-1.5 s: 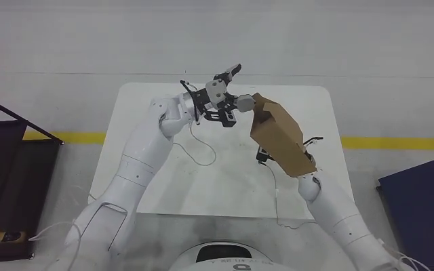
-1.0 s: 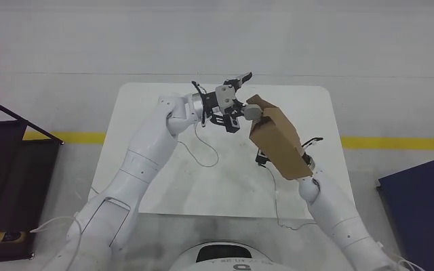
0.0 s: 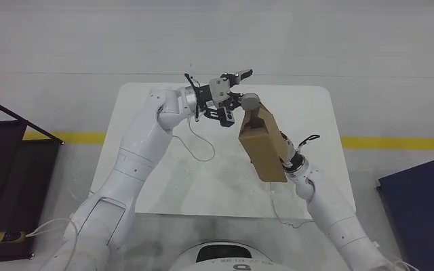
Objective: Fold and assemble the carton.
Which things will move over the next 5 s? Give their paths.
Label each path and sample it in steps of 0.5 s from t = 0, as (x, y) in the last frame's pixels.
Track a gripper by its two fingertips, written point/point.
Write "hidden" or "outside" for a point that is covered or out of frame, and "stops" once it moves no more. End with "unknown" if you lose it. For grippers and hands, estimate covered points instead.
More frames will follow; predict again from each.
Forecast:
brown cardboard carton: (263, 139) (265, 138) (267, 136) (269, 135) (270, 135) stops
robot's left gripper: (261, 100)/(249, 68) (262, 100)/(253, 70) (265, 112)/(257, 80) (265, 113)/(259, 86) (267, 113)/(262, 88) (267, 118)/(264, 95) (265, 127)/(262, 99) (261, 144)/(259, 104) (261, 154)/(262, 107) (260, 156)/(264, 113) (259, 159)/(264, 115)
robot's right gripper: (262, 126)/(262, 127) (261, 125)/(261, 125) (263, 124)/(263, 124) (268, 120)/(268, 120) (270, 118)/(270, 118) stops

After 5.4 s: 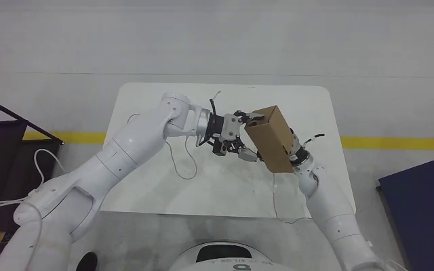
brown cardboard carton: (270, 138) (271, 138) (270, 138) (269, 138) (269, 138) (270, 138) (249, 143) (243, 144) (242, 147) stops
robot's left gripper: (257, 160)/(263, 114) (257, 158)/(263, 111) (255, 160)/(262, 112) (253, 163)/(262, 115) (254, 157)/(262, 107) (226, 120)/(222, 71) (200, 100)/(183, 56) (200, 100)/(183, 56) (200, 99)/(187, 45) (175, 122)/(193, 85) (185, 136)/(203, 104)
robot's right gripper: (271, 119)/(271, 119) (270, 118)/(270, 118) (269, 117)/(269, 118) (268, 118)/(268, 118) (268, 118)/(268, 119) (270, 118)/(270, 118) (241, 129)/(241, 129) (240, 128)/(240, 128) (235, 128)/(235, 129) (233, 151)/(233, 151) (223, 153)/(244, 149)

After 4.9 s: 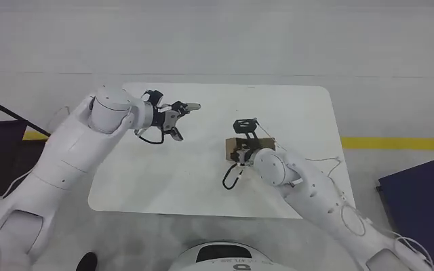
robot's left gripper: (182, 135)/(201, 103) (195, 139)/(214, 109) (197, 144)/(221, 120) (201, 150)/(227, 127) (206, 155)/(232, 133) (207, 164)/(235, 143) (208, 162)/(235, 140) (208, 160)/(236, 140) (201, 134)/(222, 104) (204, 138)/(224, 110) (186, 147)/(213, 135)
robot's right gripper: (225, 151)/(239, 149) (229, 133)/(256, 132) (265, 132)/(276, 139) (256, 150)/(259, 160) (244, 143)/(247, 165) (255, 132)/(255, 156) (265, 121)/(263, 145) (254, 116)/(254, 140) (273, 111)/(272, 134) (273, 111)/(272, 134) (267, 141)/(263, 159)

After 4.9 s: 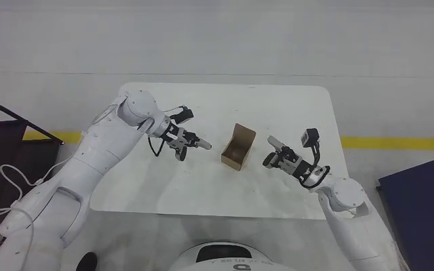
brown cardboard carton: (237, 149) (237, 149) (237, 149) (237, 149) (235, 147) (235, 138) (238, 128) (241, 138) (243, 143) stops
robot's left gripper: (186, 156)/(212, 146) (187, 148)/(213, 136) (189, 148)/(210, 140) (210, 140)/(221, 141) (223, 146)/(232, 149) (228, 145)/(231, 146) (230, 130)/(234, 131) (233, 142)/(237, 144) (224, 142)/(244, 149) (211, 138)/(235, 144) (225, 140)/(237, 143)
robot's right gripper: (270, 137)/(264, 156) (266, 142)/(263, 159) (259, 150)/(256, 164) (245, 153)/(245, 163) (242, 150)/(242, 160) (245, 144)/(244, 155) (272, 132)/(266, 140) (273, 139)/(266, 146) (265, 145)/(257, 154) (261, 148)/(254, 158) (265, 149)/(259, 159)

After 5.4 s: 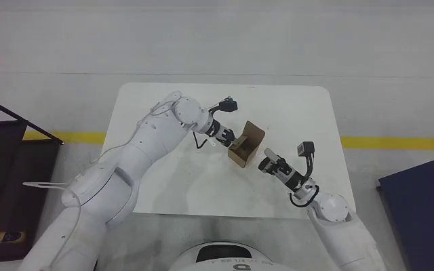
brown cardboard carton: (245, 146) (248, 148) (249, 139) (246, 143) (243, 147) (243, 148) (243, 148) (243, 148) (244, 149) (248, 150) (252, 152)
robot's left gripper: (235, 142)/(242, 145) (240, 151)/(240, 151) (240, 143)/(240, 143) (237, 146)/(238, 147) (227, 138)/(245, 142) (208, 131)/(218, 121) (218, 145)/(225, 134) (216, 148)/(226, 137) (224, 146)/(233, 139) (239, 152)/(248, 147) (237, 152)/(245, 146)
robot's right gripper: (267, 149)/(261, 159) (267, 150)/(261, 159) (264, 148)/(259, 157) (263, 147)/(257, 156) (261, 146)/(256, 157) (256, 149)/(259, 157) (248, 155)/(257, 162) (248, 152)/(258, 159) (248, 152)/(262, 161) (254, 152)/(268, 161) (269, 142)/(275, 153)

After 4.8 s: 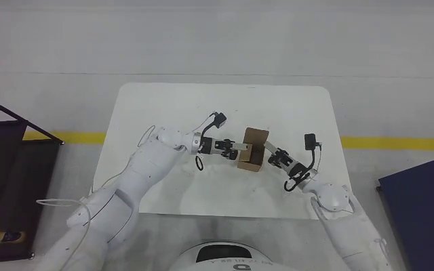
brown cardboard carton: (252, 151) (252, 153) (252, 154) (255, 156) (261, 154) (260, 151) (259, 148) (258, 151) (256, 154) (257, 157) (257, 160)
robot's left gripper: (239, 153)/(246, 147) (237, 152)/(245, 146) (237, 152)/(245, 146) (237, 152)/(245, 146) (237, 152)/(245, 146) (237, 152)/(245, 146) (237, 152)/(245, 146) (237, 152)/(245, 146) (237, 152)/(245, 146) (236, 157)/(243, 150) (244, 165)/(252, 155)
robot's right gripper: (266, 143)/(272, 154) (260, 149)/(268, 158) (254, 155)/(265, 159) (262, 157)/(262, 157) (271, 154)/(271, 154) (263, 152)/(275, 153) (262, 139)/(284, 145) (297, 114)/(278, 128) (291, 123)/(271, 134) (289, 128)/(274, 138) (285, 130)/(270, 139)

